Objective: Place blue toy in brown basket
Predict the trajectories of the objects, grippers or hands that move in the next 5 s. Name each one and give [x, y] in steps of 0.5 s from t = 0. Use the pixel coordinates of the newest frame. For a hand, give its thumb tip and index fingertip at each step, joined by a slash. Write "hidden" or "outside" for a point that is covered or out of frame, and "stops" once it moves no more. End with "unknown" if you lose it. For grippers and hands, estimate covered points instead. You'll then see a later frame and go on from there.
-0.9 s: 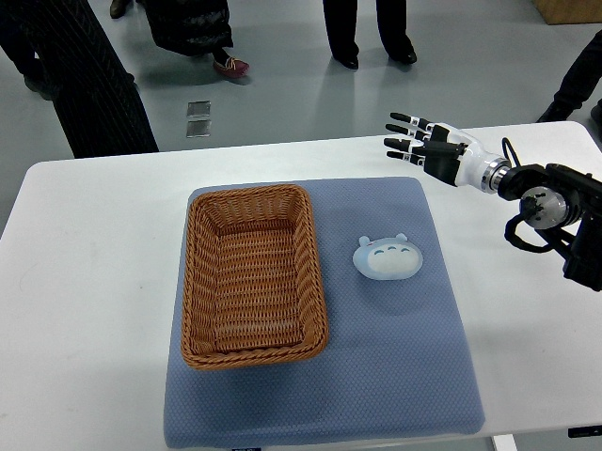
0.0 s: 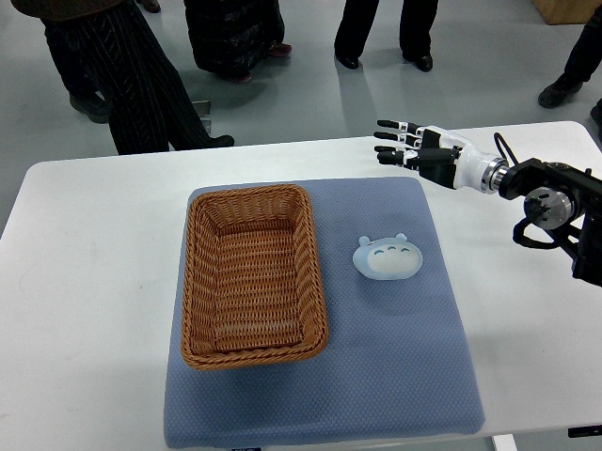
light blue plush toy: [388, 258] [388, 258] [388, 258] [388, 258] [388, 259] [380, 247] [358, 216] [306, 226] [246, 248] [238, 252] [236, 253]
robot hand: [378, 157]/[374, 148] [385, 206]/[366, 179] [391, 256]/[358, 210] [393, 274]/[358, 224] [391, 279]/[360, 238] [380, 262]/[355, 233] [358, 225]/[337, 198] [305, 234]/[286, 209] [244, 253]/[226, 231] [247, 275]/[214, 225] [289, 217]/[281, 180]

